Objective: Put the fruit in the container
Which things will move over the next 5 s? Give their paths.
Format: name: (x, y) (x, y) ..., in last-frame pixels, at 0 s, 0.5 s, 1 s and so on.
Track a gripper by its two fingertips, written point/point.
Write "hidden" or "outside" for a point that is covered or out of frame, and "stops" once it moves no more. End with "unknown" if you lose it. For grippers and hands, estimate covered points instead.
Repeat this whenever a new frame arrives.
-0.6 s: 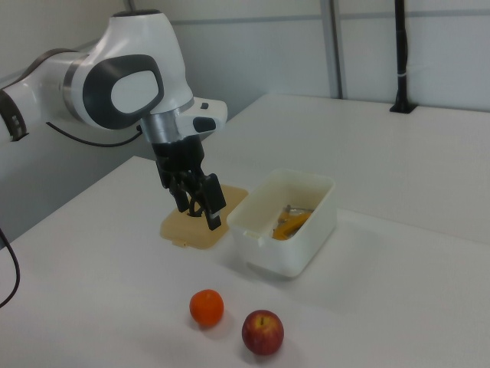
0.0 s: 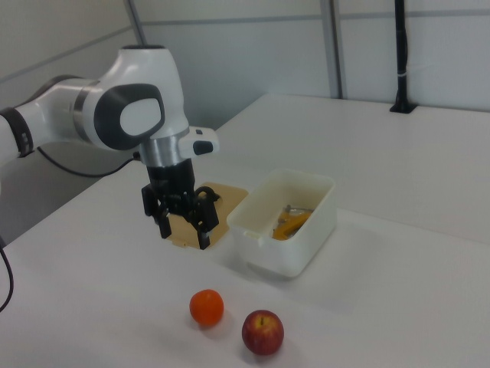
orange: (207, 307) (207, 307) (209, 299) (215, 280) (235, 258) (263, 233) (275, 235) hidden hidden hidden hidden
red apple: (263, 332) (263, 332) (263, 332) (263, 332) (263, 332) (263, 332) (263, 332) (262, 332) (262, 332) (262, 308) (261, 254)
gripper: (205, 247)/(169, 238) (203, 283)/(167, 278) (220, 310)/(185, 306) (220, 309)/(193, 306) (243, 238)/(216, 235) (276, 214)/(251, 211) (264, 231)/(231, 227) (259, 296)/(221, 292) (282, 330)/(242, 324) (286, 325)/(248, 320) (285, 219)/(252, 216)

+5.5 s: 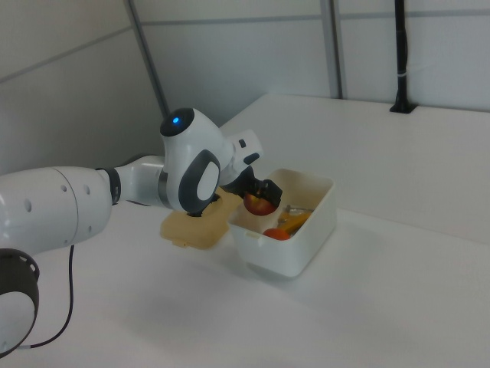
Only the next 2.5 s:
red apple: (261, 199) (271, 208) (275, 212) stops
gripper: (277, 203)/(250, 197) (276, 200)/(247, 191) (241, 214)/(214, 201) (210, 219)/(181, 208) (219, 221)/(190, 209) (235, 208)/(203, 192)

